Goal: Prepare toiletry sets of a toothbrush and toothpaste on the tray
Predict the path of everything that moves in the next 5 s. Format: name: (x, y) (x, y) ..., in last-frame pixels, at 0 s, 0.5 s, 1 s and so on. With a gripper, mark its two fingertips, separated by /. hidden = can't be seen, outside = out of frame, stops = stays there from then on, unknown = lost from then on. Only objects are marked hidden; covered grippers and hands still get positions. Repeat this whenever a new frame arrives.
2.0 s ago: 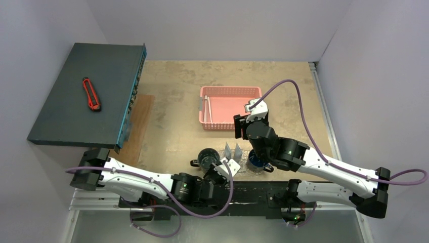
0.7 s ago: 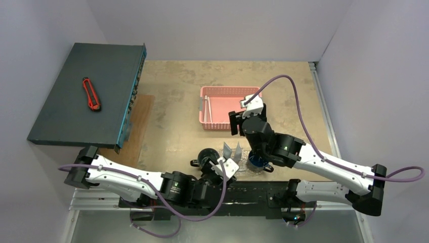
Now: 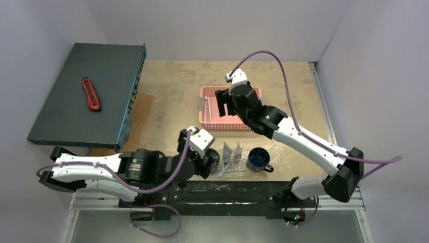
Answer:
white toothbrush: (210, 109) (210, 109) (210, 109) (210, 109) (211, 109) (214, 110) (216, 103) (217, 101) (215, 106) (214, 121) (215, 142)
robot's left gripper: (200, 143)/(216, 157) (170, 136)/(187, 146) (160, 142)/(178, 149) (162, 144)/(179, 152) (161, 145)/(178, 152) (161, 144)/(178, 152) (161, 144)/(177, 152) (162, 144)/(178, 151) (165, 143)/(184, 151) (176, 143)/(193, 152) (182, 145)/(195, 150)
robot's right gripper: (220, 103)/(237, 98) (213, 104)/(226, 100) (207, 106)/(217, 103) (208, 110)/(215, 108) (209, 111)/(214, 110) (213, 110)/(213, 110) (216, 105)/(216, 105) (219, 95)/(219, 95) (214, 103)/(214, 103) (216, 121)/(216, 121) (217, 143)/(217, 143)

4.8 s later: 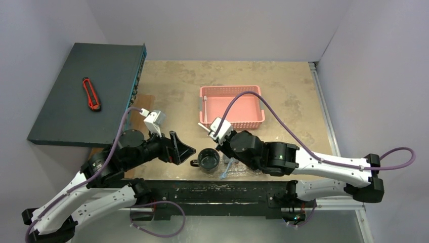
white toothbrush: (216, 136) (215, 154) (217, 163) (215, 167) (213, 169) (211, 170) (206, 167) (199, 160) (191, 153) (189, 150) (193, 151)
robot's left gripper: (180, 144)/(195, 150) (190, 150)/(201, 155) (197, 160)/(204, 165) (196, 169)/(200, 175) (196, 175)/(198, 181) (196, 179)/(197, 182) (193, 180)/(194, 181) (185, 172)/(186, 174) (179, 168)/(179, 169) (178, 165)/(178, 167) (182, 167)/(182, 169)
robot's right gripper: (218, 137)/(218, 137) (216, 155)/(216, 155) (211, 165)/(211, 165) (210, 169)/(210, 169) (204, 170)/(204, 170) (201, 172)/(201, 172) (201, 177)/(199, 167) (205, 155)/(210, 139) (209, 127)/(215, 112) (212, 137)/(211, 124) (212, 144)/(209, 131)

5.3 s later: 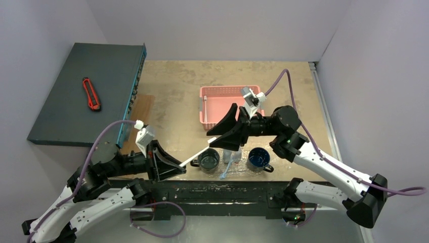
white toothbrush: (198, 153) (198, 153) (198, 153) (202, 154) (205, 153) (226, 149) (239, 155) (245, 160) hidden (244, 158) (243, 157)
robot's left gripper: (186, 168)/(186, 169) (186, 167)/(186, 168) (186, 166)/(187, 169) (183, 155)/(187, 170) (180, 151)/(187, 167) stops
robot's right gripper: (210, 144)/(207, 134) (210, 144)/(208, 140) (209, 144)/(209, 142) (214, 145)/(214, 143) (219, 143)/(219, 142) (233, 141)/(234, 140) (241, 152)/(243, 151) (242, 155)/(244, 154) stops

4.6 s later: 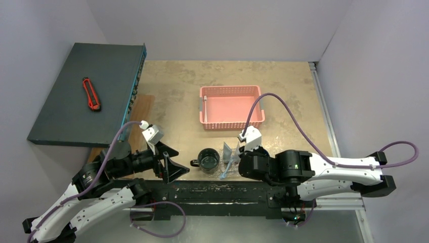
robot's left gripper: (179, 153)/(189, 169) (180, 154)/(190, 169) (180, 154)/(190, 169) (180, 154)/(190, 169) (180, 154)/(190, 169) (180, 154)/(190, 169) (179, 154)/(190, 168) (177, 142)/(191, 155) (171, 120)/(190, 130) (164, 107)/(183, 112) (161, 119)/(180, 129)
robot's right gripper: (243, 159)/(244, 158) (243, 158)/(245, 157) (242, 159)/(243, 158) (241, 159)/(242, 158) (240, 160)/(244, 159) (239, 161)/(245, 158) (236, 156)/(245, 152) (227, 133)/(241, 127) (238, 96)/(252, 92) (257, 85)/(271, 84) (261, 101)/(274, 98)

